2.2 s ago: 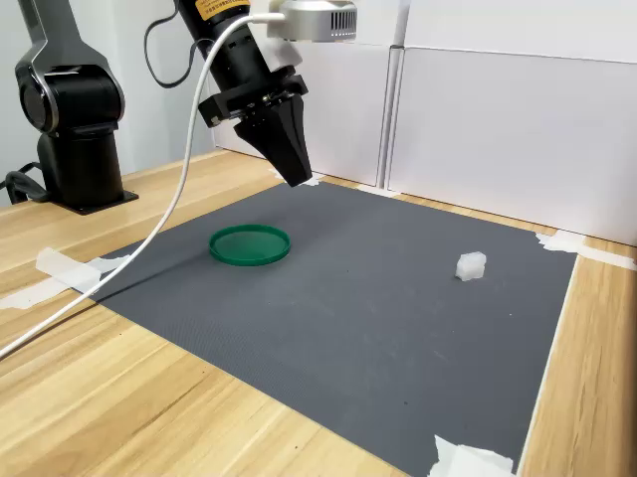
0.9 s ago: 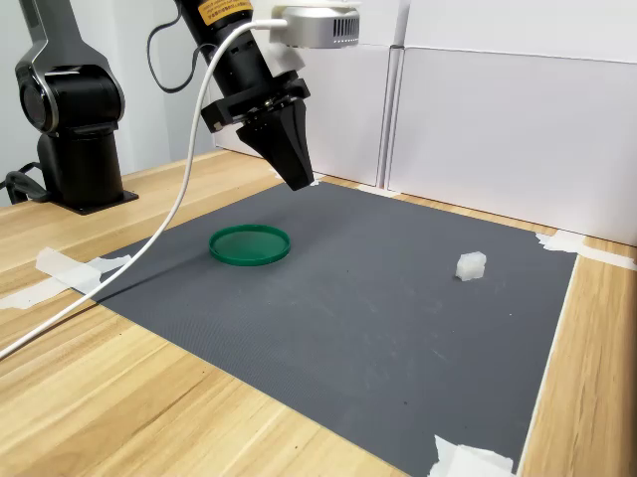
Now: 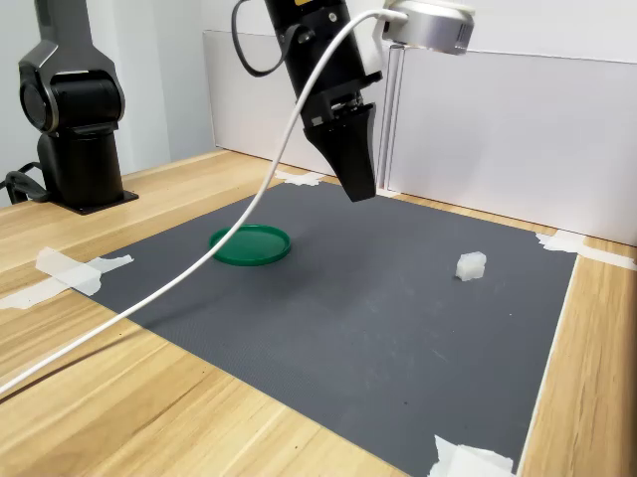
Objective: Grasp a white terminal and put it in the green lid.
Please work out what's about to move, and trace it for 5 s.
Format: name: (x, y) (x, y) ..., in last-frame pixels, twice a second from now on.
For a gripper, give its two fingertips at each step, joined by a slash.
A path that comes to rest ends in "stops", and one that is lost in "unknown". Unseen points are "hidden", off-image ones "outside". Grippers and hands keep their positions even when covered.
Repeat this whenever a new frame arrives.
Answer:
white terminal block: (471, 265) (471, 265) (471, 265) (471, 265) (471, 265) (471, 265) (471, 265) (468, 265) (456, 195) hidden hidden
gripper: (362, 198)/(362, 198) (408, 174)/(408, 174) (416, 182)/(426, 185) (431, 162)/(456, 185) (436, 184)/(474, 208) (448, 215)/(490, 241) (447, 250)/(489, 279) (459, 267)/(473, 278) (456, 212)/(462, 216) (362, 136)/(367, 137) (285, 132)/(287, 133)

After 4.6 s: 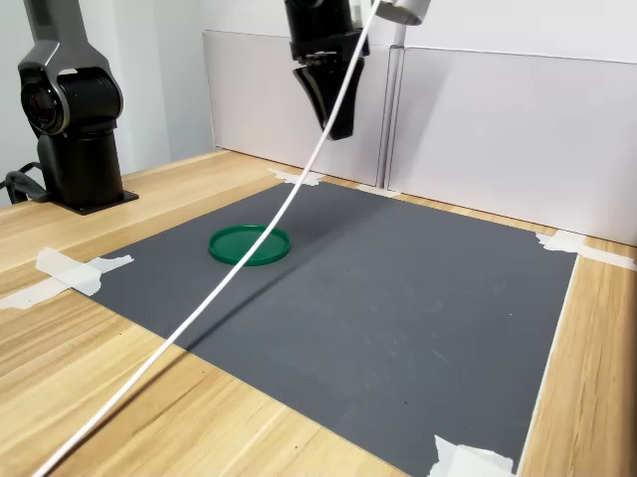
white terminal block: hidden hidden (239, 153) (230, 209) (219, 244) (213, 249) stops
gripper: (331, 136)/(335, 138) (268, 136)/(270, 138) (236, 157)/(237, 159) (235, 173)/(237, 179) (244, 166)/(250, 181) (229, 132)/(234, 139) (181, 138)/(178, 144) (164, 156)/(164, 156) (189, 166)/(189, 170) (192, 160)/(186, 180) (201, 197)/(205, 226)

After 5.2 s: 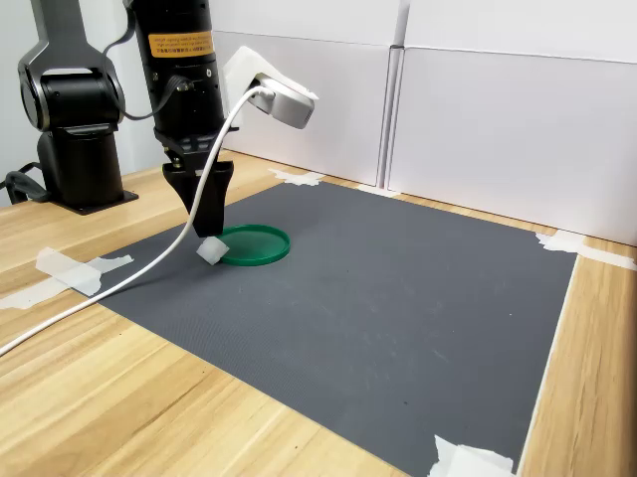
white terminal block: (212, 249) (212, 249) hidden hidden (217, 222) (220, 194) (238, 205) (245, 225) (248, 228) (247, 232) (247, 234)
gripper: (203, 203)/(208, 236) (205, 216)/(214, 246) (205, 229)/(214, 263) (203, 243)/(207, 263) (204, 209)/(208, 221) (213, 183)/(221, 192) (226, 201)/(234, 212) (231, 220)/(242, 233) (234, 218)/(248, 232) (241, 208)/(261, 226) (276, 107)/(277, 107)

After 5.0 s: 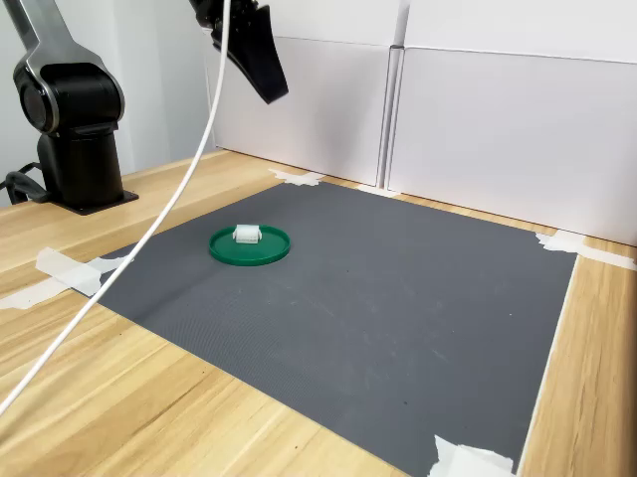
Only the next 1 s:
gripper: (276, 100)/(277, 100) (245, 30)/(245, 30) (210, 103)/(209, 103)

